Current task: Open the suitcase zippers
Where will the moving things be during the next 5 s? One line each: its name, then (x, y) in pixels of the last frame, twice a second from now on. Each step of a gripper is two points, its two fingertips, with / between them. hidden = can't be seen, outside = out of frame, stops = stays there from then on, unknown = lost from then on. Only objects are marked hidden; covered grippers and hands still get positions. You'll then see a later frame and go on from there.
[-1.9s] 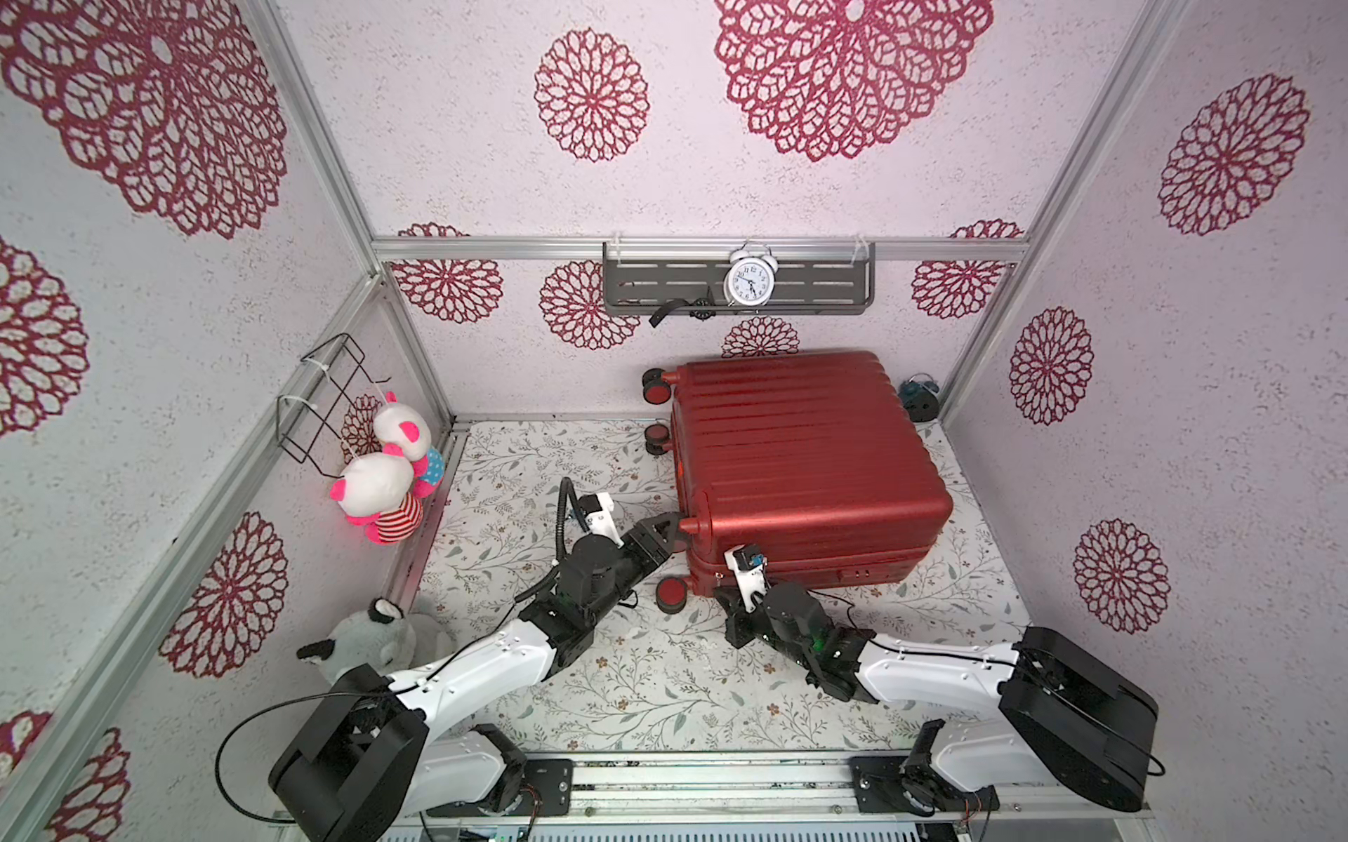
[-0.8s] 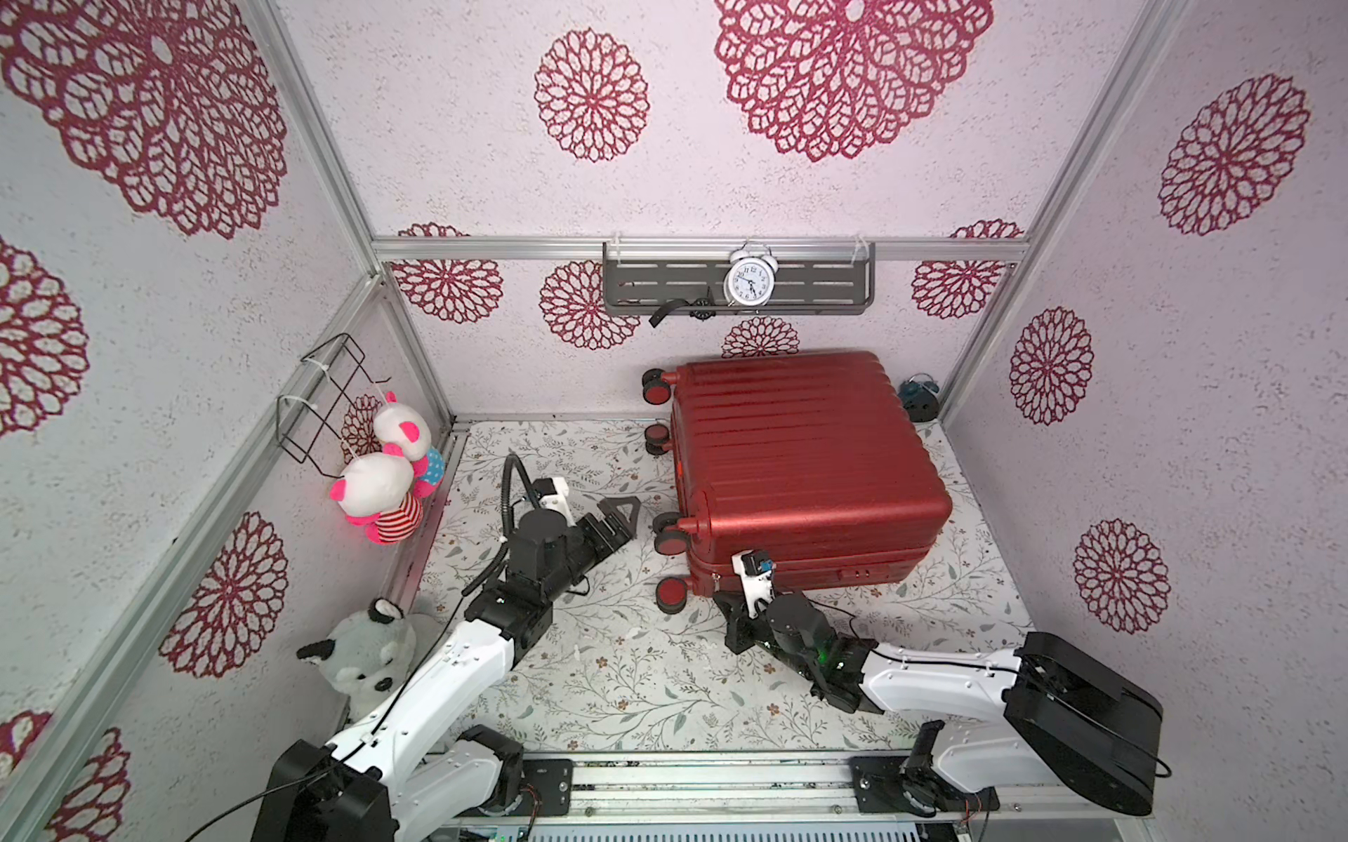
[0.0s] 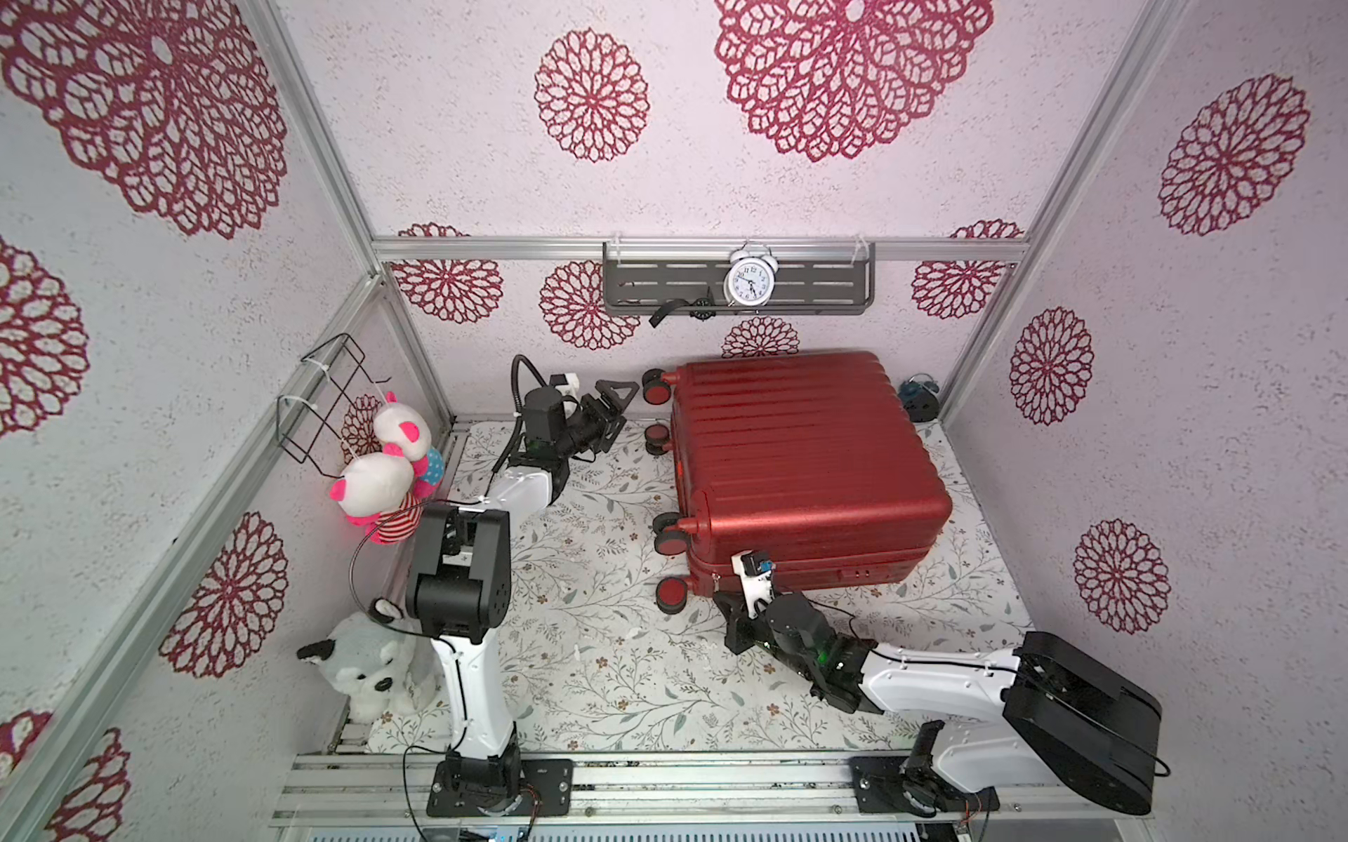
red hard-shell suitcase: (800, 467) (800, 467) (800, 467) (797, 469) (781, 472) (755, 474) (729, 475) (712, 478) (711, 478) (708, 480) (687, 455)
robot's left gripper: (624, 418)/(636, 385) (641, 398)/(650, 366) (658, 391)/(663, 365) (657, 389)/(660, 370) (623, 408)/(626, 388) (576, 436)/(578, 416) (561, 456)/(563, 435) (545, 474)/(550, 453) (544, 476)/(549, 455) (541, 483)/(548, 462) (525, 475)/(532, 453)
robot's right gripper: (714, 596)/(716, 596) (714, 597)/(716, 596) (711, 595)/(713, 594) (711, 596)/(713, 595) (717, 608)/(719, 607) (726, 616)/(728, 614) (737, 620)/(739, 619) (745, 622)/(746, 621) (727, 636)/(729, 634) (721, 638)/(738, 622) (726, 593)/(749, 581)

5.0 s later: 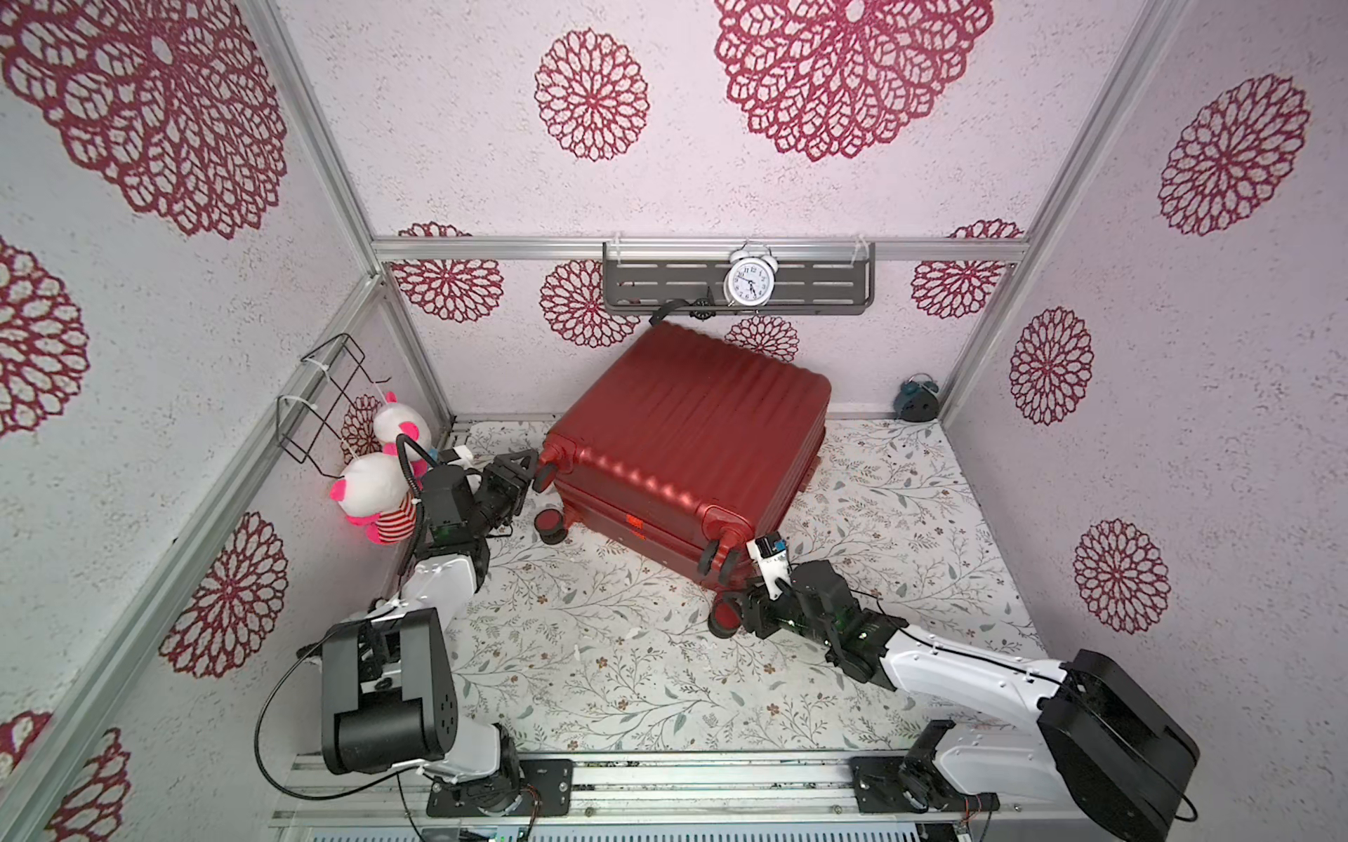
robot's right gripper: (726, 593)/(749, 581) (752, 591)/(795, 576) (755, 596)/(779, 584) (743, 588)/(753, 584) (743, 582)/(748, 580) (744, 582)/(745, 581) (736, 584)/(737, 584) (721, 594)/(722, 593) (706, 618)/(706, 616) (702, 620)/(703, 618) (736, 579)/(736, 578)

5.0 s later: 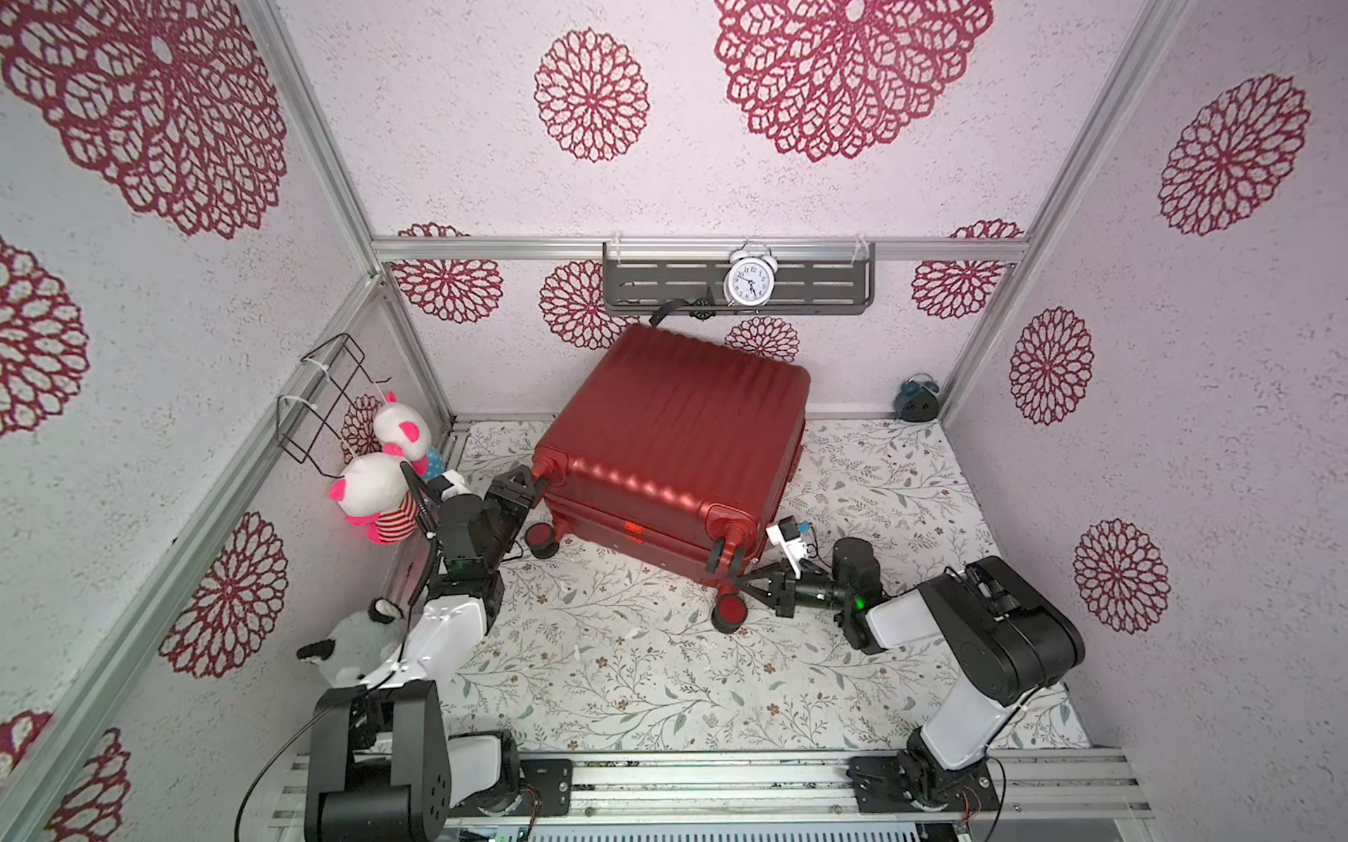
red hard-shell suitcase: (674, 455) (672, 450) (672, 450) (683, 455) (692, 460) (684, 452) (694, 442) (731, 442) (752, 444) (762, 448) (762, 448)
robot's left gripper: (520, 493)/(530, 470) (531, 510)/(544, 488) (531, 513)/(545, 490) (536, 514)/(551, 490) (545, 514)/(560, 491) (543, 515)/(559, 492) (577, 535)/(596, 515) (634, 539)/(655, 524) (685, 552)/(707, 541) (716, 563)/(737, 555) (673, 589)/(710, 582)
robot's right gripper: (736, 579)/(736, 578) (751, 564)/(751, 564) (741, 567)/(741, 567) (731, 576)/(732, 575) (742, 586)/(744, 585) (742, 578)/(744, 577) (752, 537)/(753, 536) (721, 552)/(722, 551) (704, 565)/(705, 564) (699, 582)/(700, 581) (701, 587)/(702, 586)

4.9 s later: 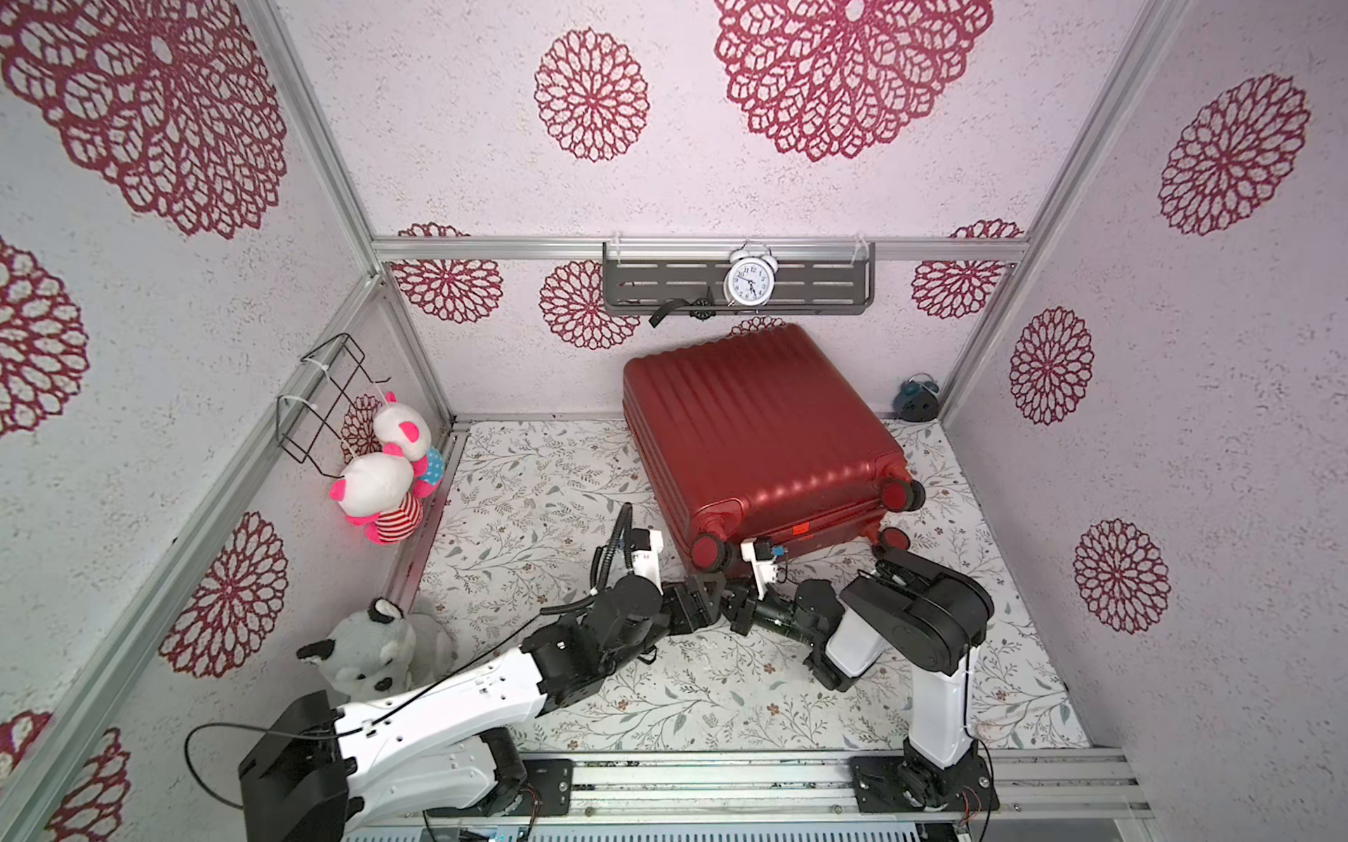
red hard-shell suitcase: (762, 448) (762, 448) (755, 455) (754, 457) (756, 457) (752, 467) (751, 474) (755, 471) (763, 464) stops
robot's left gripper: (687, 586)/(723, 579) (638, 598)/(663, 589) (669, 612)/(684, 606) (676, 597)/(685, 593) (682, 596)/(688, 594) (674, 630)/(705, 623) (665, 577)/(704, 574) (703, 577)/(741, 574) (714, 570)/(749, 564) (714, 559)/(747, 551) (696, 555)/(733, 552)
robot's right gripper: (701, 587)/(701, 586) (700, 587)/(701, 586) (681, 593)/(682, 592) (673, 599)/(673, 598) (674, 598)/(674, 598) (705, 630)/(706, 630) (714, 635)/(715, 634) (718, 632)/(718, 632) (712, 621)/(713, 621) (691, 604)/(693, 604) (676, 605)/(677, 604)

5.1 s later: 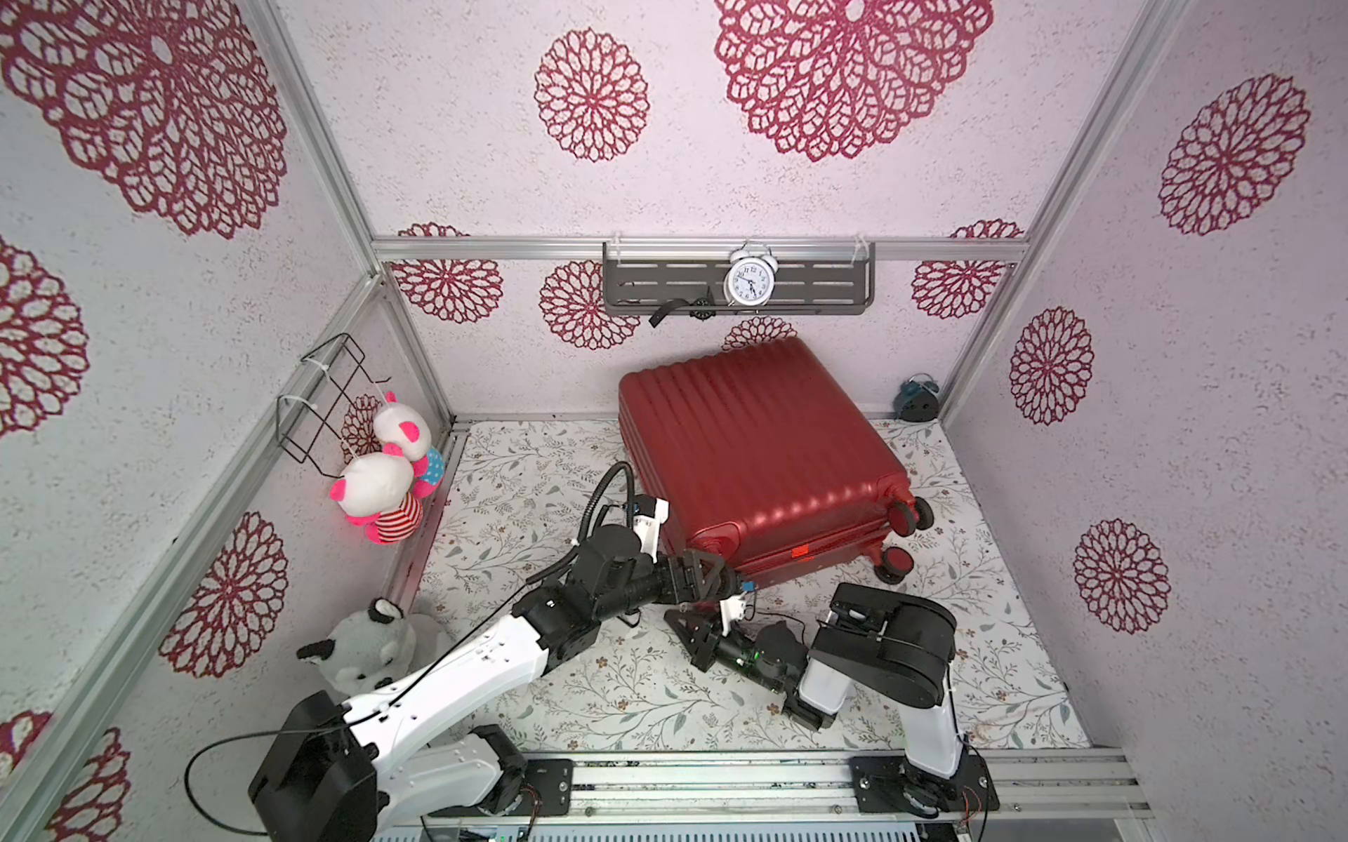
red hard-shell suitcase: (760, 463) (760, 465) (760, 465) (760, 465) (760, 465) (760, 465) (753, 467) (733, 476) stops
robot's left gripper: (683, 561)/(722, 561) (641, 602)/(678, 599) (618, 589)/(657, 582) (619, 575)/(662, 566) (634, 561)/(677, 552) (640, 565)/(681, 557) (633, 566)/(678, 559) (620, 555)/(664, 545) (609, 552)/(652, 541) (608, 553)/(651, 541) (598, 544)/(640, 530)
robot's right gripper: (666, 616)/(668, 614) (656, 684)/(664, 674) (662, 681)/(687, 643) (723, 589)/(765, 563) (811, 486)/(867, 488) (881, 451)/(923, 471) (865, 467)/(897, 483) (828, 517)/(866, 524) (832, 565)/(882, 574) (836, 558)/(876, 561) (831, 559)/(873, 560)

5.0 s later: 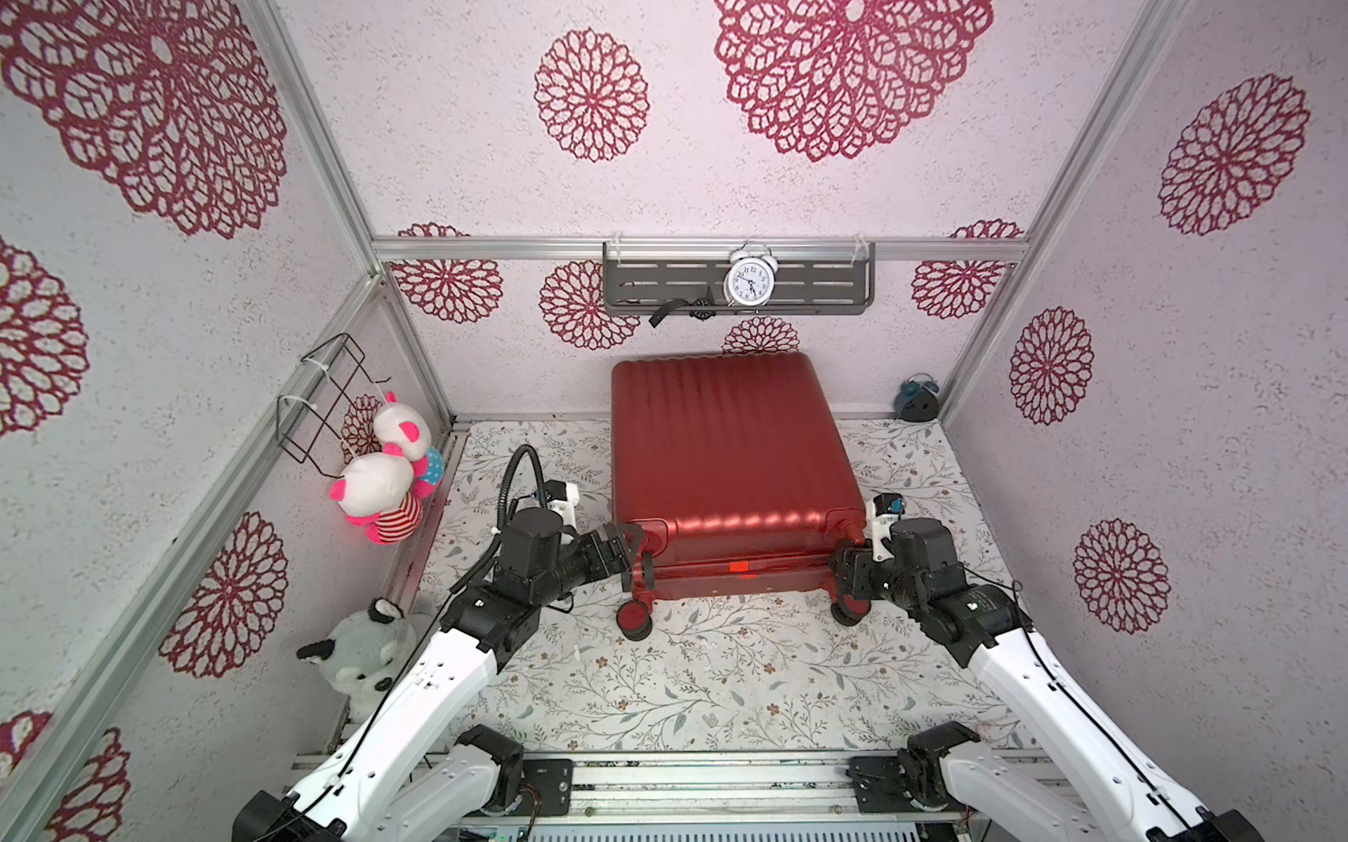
red hard-shell suitcase: (735, 478) (736, 478) (746, 481) (771, 480) (806, 475) (846, 462) (864, 451) (857, 444) (844, 433) (832, 425) (826, 423)
robot's left gripper: (598, 544)/(640, 530) (603, 519)/(641, 502) (618, 509)/(652, 493) (641, 503)/(677, 489) (677, 489)/(717, 476) (717, 479)/(759, 467) (724, 479)/(766, 465) (811, 515)/(857, 523) (789, 599)/(834, 611) (701, 556)/(747, 567) (645, 525)/(687, 517)
robot's right gripper: (831, 559)/(873, 560) (839, 557)/(864, 558) (845, 556)/(869, 559) (867, 559)/(893, 565) (907, 544)/(937, 552) (943, 503)/(977, 513) (940, 479)/(967, 492) (922, 481)/(945, 494) (898, 483)/(916, 490) (888, 469)/(898, 479) (873, 456)/(876, 467)

